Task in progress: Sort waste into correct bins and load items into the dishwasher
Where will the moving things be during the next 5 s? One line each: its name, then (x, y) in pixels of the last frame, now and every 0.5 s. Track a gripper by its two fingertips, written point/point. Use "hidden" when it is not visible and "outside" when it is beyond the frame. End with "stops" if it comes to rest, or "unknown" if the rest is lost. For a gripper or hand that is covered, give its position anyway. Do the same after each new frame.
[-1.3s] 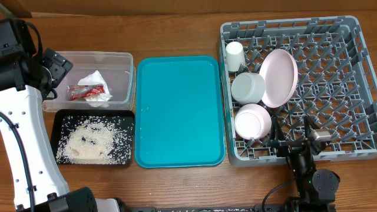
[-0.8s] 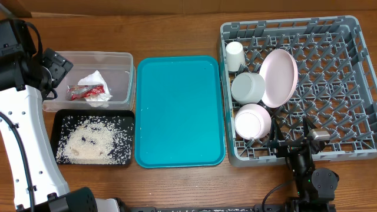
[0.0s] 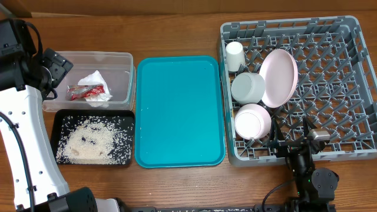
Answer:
robot's left gripper: (39, 98)/(61, 68) (72, 85)/(101, 60) (73, 122)/(104, 99) (84, 131)/(103, 112) (92, 121)/(111, 113) (95, 125)/(121, 118) (96, 127)/(127, 123) (100, 124)/(133, 125) stops
robot's right gripper: (273, 120)/(303, 118) (273, 120)/(303, 118) (273, 120)/(303, 118) (273, 120)/(303, 118) (273, 120)/(303, 118) (273, 120)/(303, 118) (273, 120)/(303, 118) (273, 120)/(303, 118) (273, 120)/(303, 118) (273, 120)/(303, 118) (283, 117)/(314, 120)

